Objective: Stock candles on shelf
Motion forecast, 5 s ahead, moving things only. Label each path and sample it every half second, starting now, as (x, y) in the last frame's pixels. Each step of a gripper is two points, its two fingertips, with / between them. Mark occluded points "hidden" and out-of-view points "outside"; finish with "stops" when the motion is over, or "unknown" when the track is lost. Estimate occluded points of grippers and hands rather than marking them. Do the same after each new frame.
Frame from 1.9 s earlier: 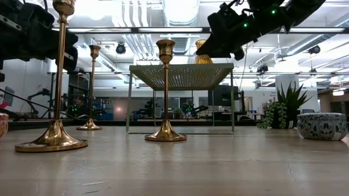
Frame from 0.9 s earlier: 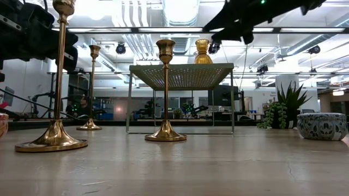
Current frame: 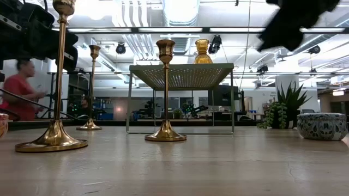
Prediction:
blue patterned candle tin: (322, 126) (322, 126) (322, 126) (322, 126) (313, 111) (289, 74) (264, 37) (230, 14) (191, 16) (177, 33) (174, 45)
robot's right gripper: (257, 38)/(256, 49) (311, 74)/(308, 86) (332, 118)/(320, 117) (331, 140)/(315, 132) (323, 139)/(311, 133) (318, 118)/(306, 119) (267, 41)/(262, 57) (223, 7)/(225, 27) (183, 12)/(187, 28) (169, 37)/(173, 46) (167, 46)/(172, 52)

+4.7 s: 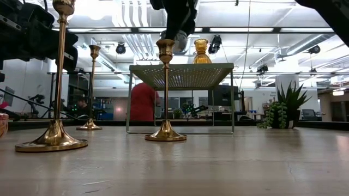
blue patterned candle tin: (174, 41) (174, 48) (174, 54) (174, 60) stops
robot's right gripper: (168, 41)/(172, 49) (166, 48)/(171, 54) (167, 52)/(172, 57) (169, 65)/(173, 69) (168, 66)/(172, 70) (171, 33)/(176, 41) outside outside (254, 16)/(254, 16) (275, 22)/(275, 22) (284, 39)/(284, 39)

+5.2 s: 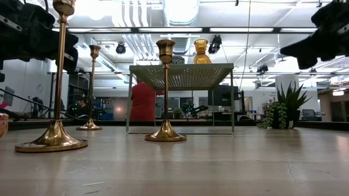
robot's left gripper: (72, 42)/(71, 42) (72, 43)/(71, 42) (72, 43)/(71, 42) (72, 43)/(71, 42) (72, 43)/(71, 42) (72, 24)/(71, 23) (82, 16)/(78, 9) (90, 23)/outside (67, 52)/(57, 25) (59, 70)/(47, 43) (25, 82)/(5, 54)
robot's right gripper: (281, 52)/(281, 52) (279, 54)/(279, 54) (278, 59)/(278, 59) stops

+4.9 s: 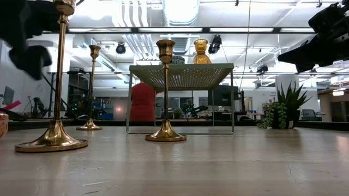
orange patterned candle tin: (1, 126) (1, 126) (1, 126) (1, 126) (1, 126) (2, 126) (2, 127) (3, 126) (5, 117) (24, 84) (74, 52)
robot's left gripper: (38, 74)/(19, 44) outside outside outside outside outside outside outside outside (24, 89)/(7, 82) (78, 50)/(70, 38)

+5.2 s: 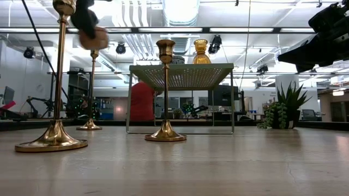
orange patterned candle tin: (94, 39) (126, 29) (147, 43) (159, 56) hidden hidden hidden hidden hidden hidden hidden
robot's left gripper: (97, 45)/(93, 35) (127, 33)/(126, 27) (145, 42)/(147, 41) (164, 59)/(167, 56) (170, 66)/(172, 62) (170, 72)/(172, 67) (173, 71)/(175, 66) (173, 71)/(176, 66) (173, 71)/(176, 65) (171, 62)/(173, 58) (149, 30)/(148, 18)

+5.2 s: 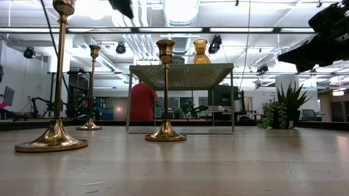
robot's left gripper: (133, 17)/outside (45, 3)/outside outside outside outside outside outside outside outside outside outside

